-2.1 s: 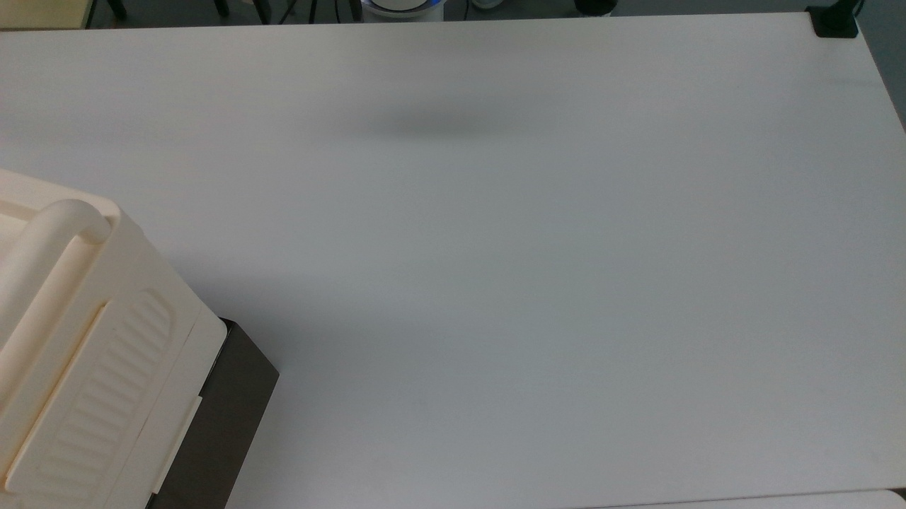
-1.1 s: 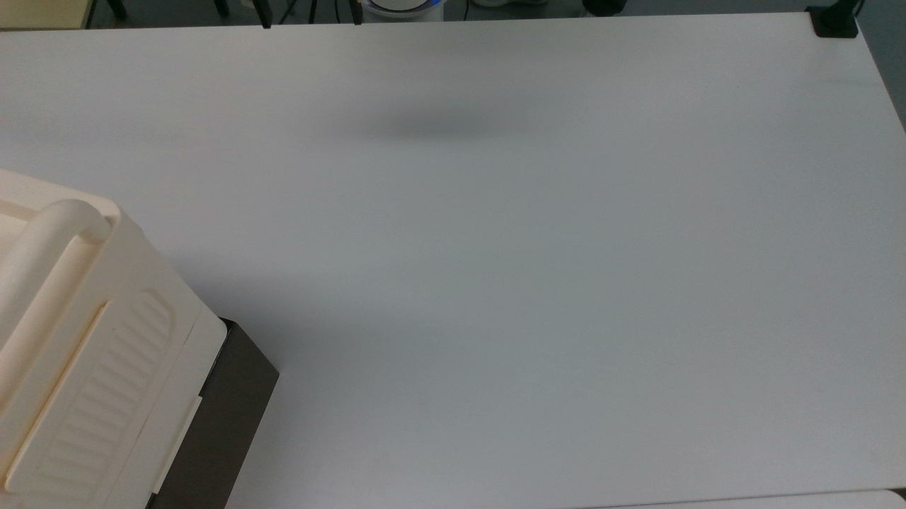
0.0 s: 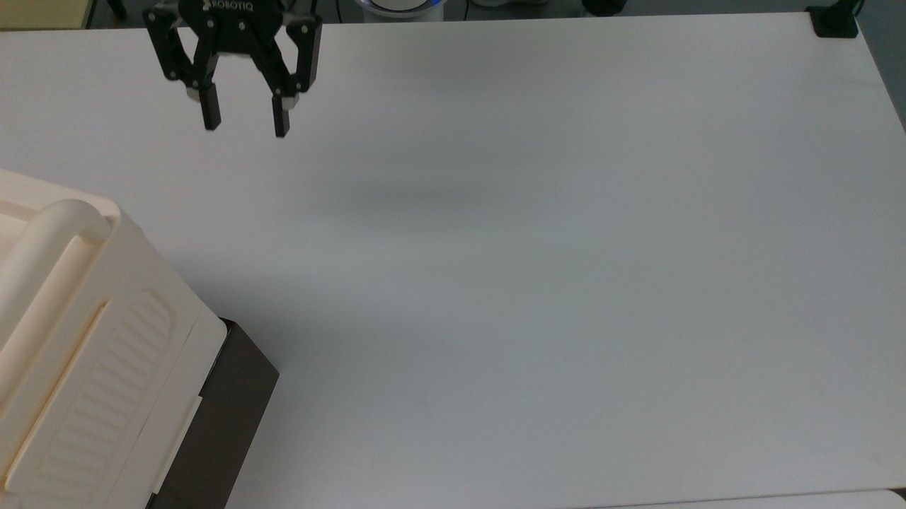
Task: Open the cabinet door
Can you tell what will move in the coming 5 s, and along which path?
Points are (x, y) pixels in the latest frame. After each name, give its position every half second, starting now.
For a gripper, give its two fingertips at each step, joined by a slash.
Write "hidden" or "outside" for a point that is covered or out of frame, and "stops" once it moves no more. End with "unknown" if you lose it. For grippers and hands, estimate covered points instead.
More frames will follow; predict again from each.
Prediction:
cream plastic cabinet door: hidden hidden hidden hidden hidden hidden hidden hidden hidden (87, 191) (82, 135)
gripper: (218, 125)/(281, 132) (179, 192)/(239, 203) (136, 204)/(195, 219) (91, 216)/(149, 232) (80, 221)/(133, 237) (93, 231)/(133, 243) (112, 239)/(126, 243) (113, 234)/(127, 238) (127, 207)/(140, 211) (128, 160)/(154, 167) (80, 79)/(157, 92)

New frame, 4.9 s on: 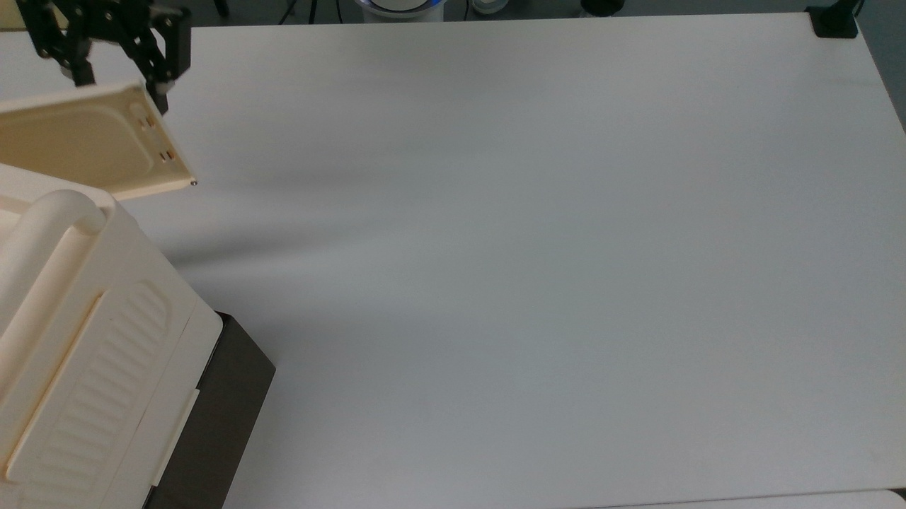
cream plastic cabinet door: (85, 150) (75, 100) (57, 79) (74, 104) (82, 131) (84, 140) (83, 136) (81, 129) (69, 112) (43, 72) (35, 64)
gripper: (98, 103)/(159, 115) (53, 21)/(141, 28) outside (85, 6)/(164, 14) (38, 6)/(112, 21) (47, 30)/(119, 48) (109, 67)/(185, 84) (89, 70)/(158, 92) (64, 56)/(131, 79) (13, 7)/(83, 27) outside

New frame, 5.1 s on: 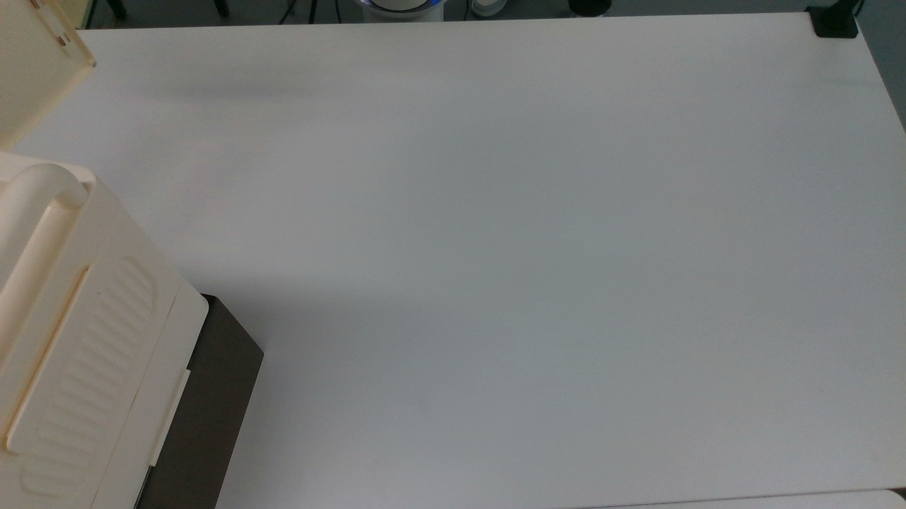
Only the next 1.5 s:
gripper: outside outside outside (302, 5)/(386, 4)

